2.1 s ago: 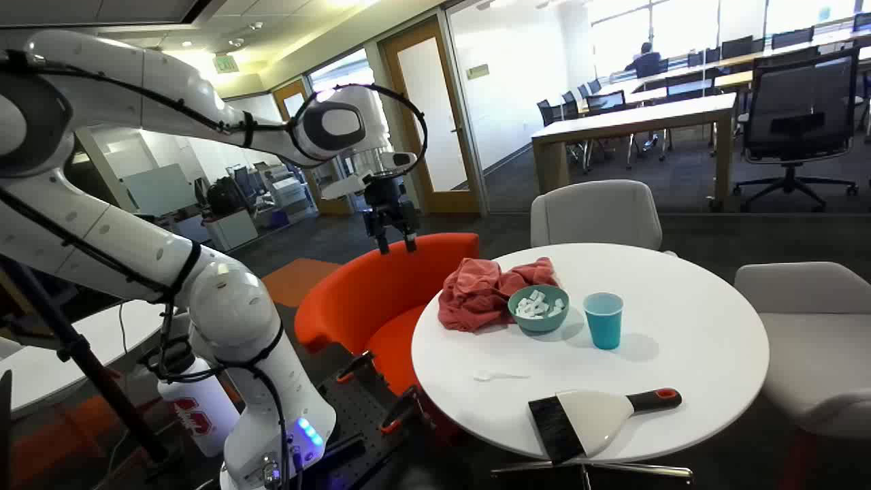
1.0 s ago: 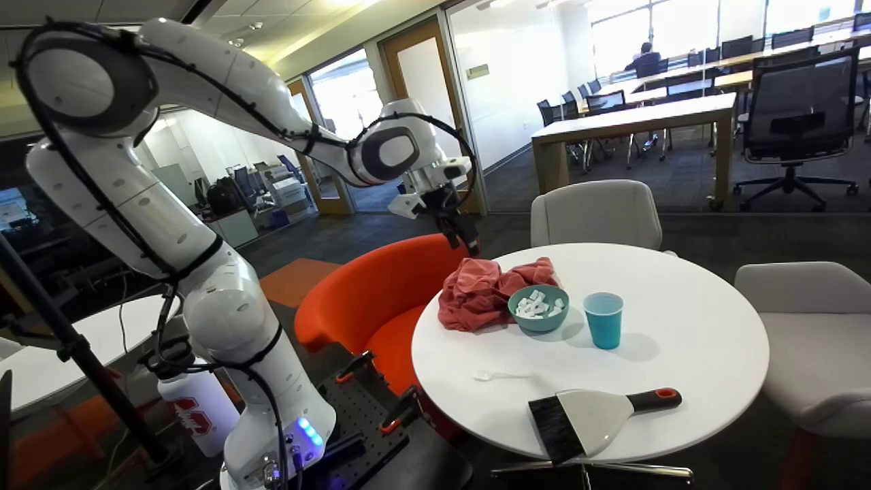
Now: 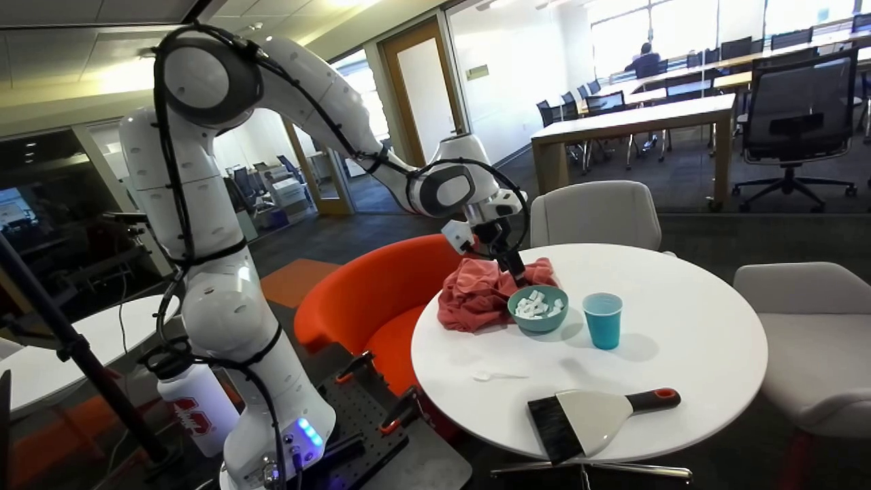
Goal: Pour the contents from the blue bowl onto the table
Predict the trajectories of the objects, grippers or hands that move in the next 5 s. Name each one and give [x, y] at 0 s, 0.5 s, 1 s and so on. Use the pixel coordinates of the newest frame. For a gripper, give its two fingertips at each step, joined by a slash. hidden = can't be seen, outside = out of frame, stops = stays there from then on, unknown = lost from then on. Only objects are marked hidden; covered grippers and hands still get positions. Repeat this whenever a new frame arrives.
blue bowl: [539, 309] [539, 309] [539, 309] [539, 309] [539, 309] [539, 308] [537, 300] [522, 294] [518, 313] [512, 320] [522, 320]
small white pieces: [538, 306] [538, 306] [538, 306] [538, 306] [538, 306] [538, 306] [536, 297] [523, 290] hidden hidden hidden
gripper: [523, 284]/[507, 270] [527, 301]/[515, 281] [539, 312]/[530, 290] [547, 328]/[538, 305] [546, 336]/[540, 318] [545, 330]/[543, 325] [547, 311]/[546, 309] [536, 302]/[535, 301] [536, 308]/[535, 308] [518, 305]/[516, 307] [528, 293]/[527, 295]

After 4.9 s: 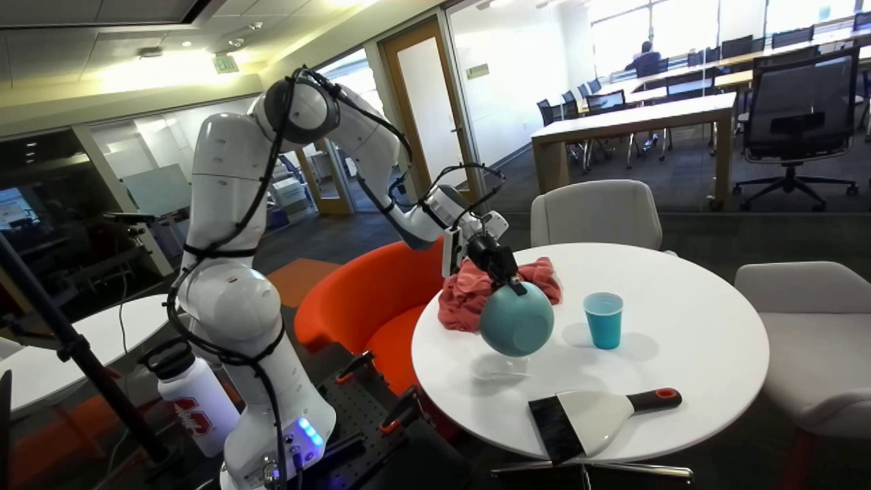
blue bowl: [516, 318] [538, 323] [542, 312] [538, 297] [545, 305] [538, 309] [527, 315] [545, 306] [549, 294] [543, 284] [539, 291]
gripper: [523, 295]/[522, 297] [542, 294]/[542, 296] [546, 278]/[546, 281] [532, 256]/[532, 259] [546, 268]/[546, 271] [541, 282]/[541, 284] [526, 304]/[525, 305] [551, 304]/[551, 304] [563, 290]/[563, 290] [553, 286]/[552, 285] [538, 309]/[538, 308]

